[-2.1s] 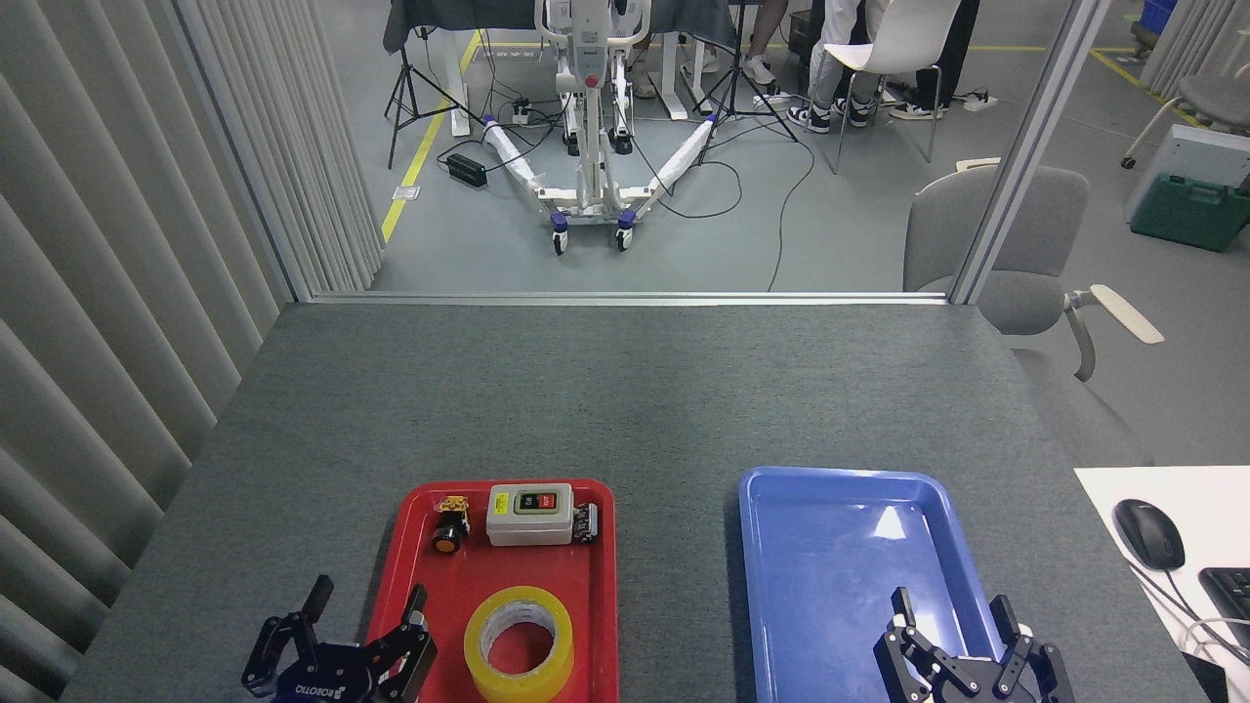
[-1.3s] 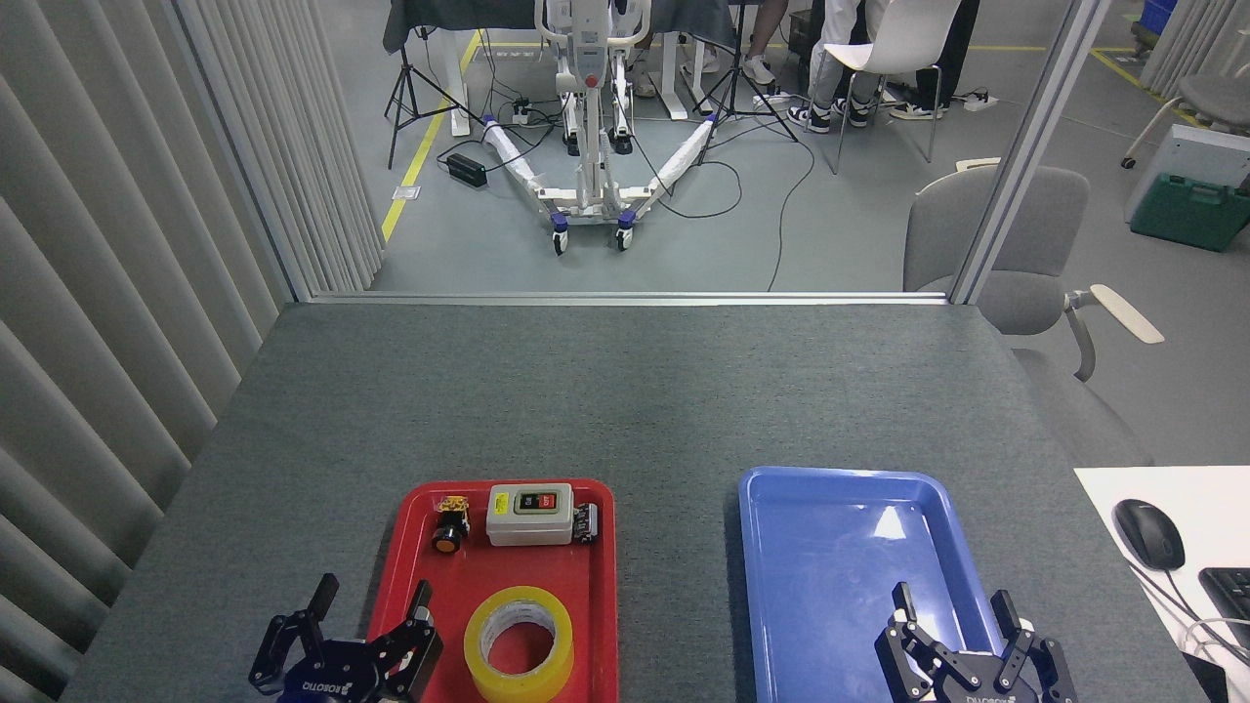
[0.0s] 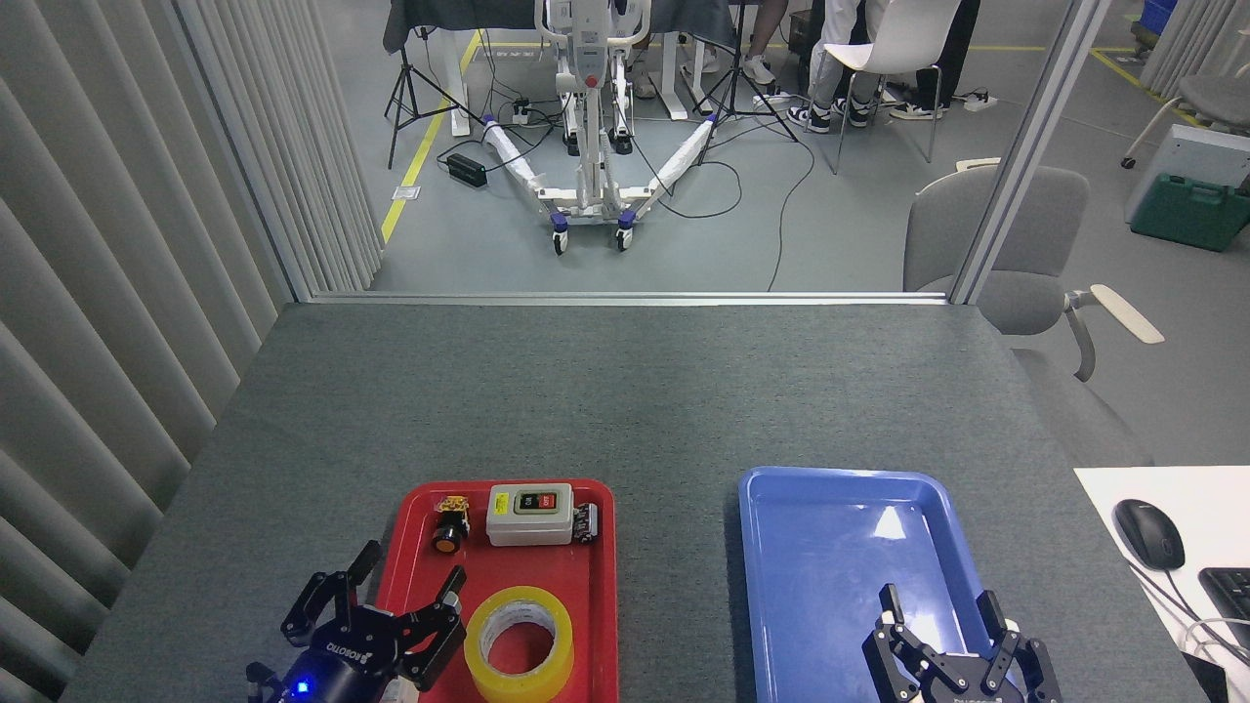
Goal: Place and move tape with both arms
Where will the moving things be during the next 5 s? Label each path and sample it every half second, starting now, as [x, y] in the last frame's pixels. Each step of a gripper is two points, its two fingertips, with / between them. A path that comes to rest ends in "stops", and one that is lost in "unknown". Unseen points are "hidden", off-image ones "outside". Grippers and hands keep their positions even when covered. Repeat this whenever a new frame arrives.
yellow tape roll: [520, 646] [520, 646] [519, 646] [531, 638] [603, 602] [709, 610] [747, 625] [752, 629] [760, 642] [763, 635] [813, 642]
robot's left gripper: [381, 541]/[458, 563] [438, 559]/[508, 586] [442, 595]/[508, 623] [478, 635]/[478, 635] [589, 580]/[589, 580] [699, 585]/[699, 585] [737, 599]/[737, 599] [746, 603]/[746, 603] [755, 619]/[755, 619] [722, 605]/[760, 639] [616, 518]/[658, 527]
robot's right gripper: [979, 591]/[889, 586] [977, 594]/[886, 589] [975, 596]/[885, 591] [971, 598]/[882, 594] [968, 598]/[879, 594] [932, 590]/[848, 601] [915, 636]/[847, 686] [860, 642]/[795, 700] [782, 653]/[742, 696] [769, 664]/[759, 674] [783, 664]/[781, 666]

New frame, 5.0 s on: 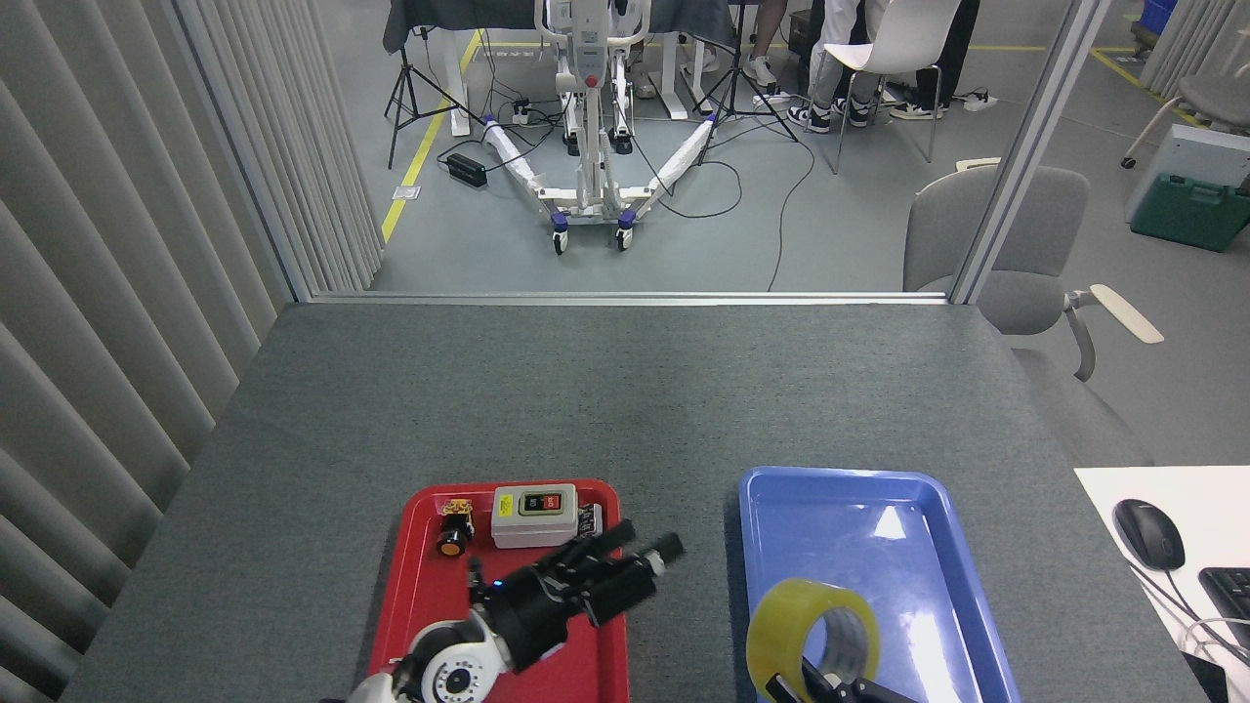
yellow tape roll: [812, 642] [867, 623] [877, 596] [898, 601] [884, 607] [876, 613] stops
robot's left gripper: [621, 521]/[663, 531] [353, 481]/[412, 485] [318, 547]/[406, 555] [346, 555]/[430, 574] [345, 555]/[429, 574] [343, 554]/[427, 574] [339, 555]/[422, 575] [335, 556]/[418, 577] [327, 556]/[410, 573] [308, 570]/[395, 577] [307, 572]/[394, 577]
robot's right gripper: [783, 664]/[781, 666] [839, 645]/[839, 645] [844, 603]/[844, 603] [858, 597]/[858, 597] [866, 597]/[834, 601] [889, 592]/[835, 597] [955, 547]/[879, 549] [977, 553]/[891, 552] [973, 568]/[887, 564] stops

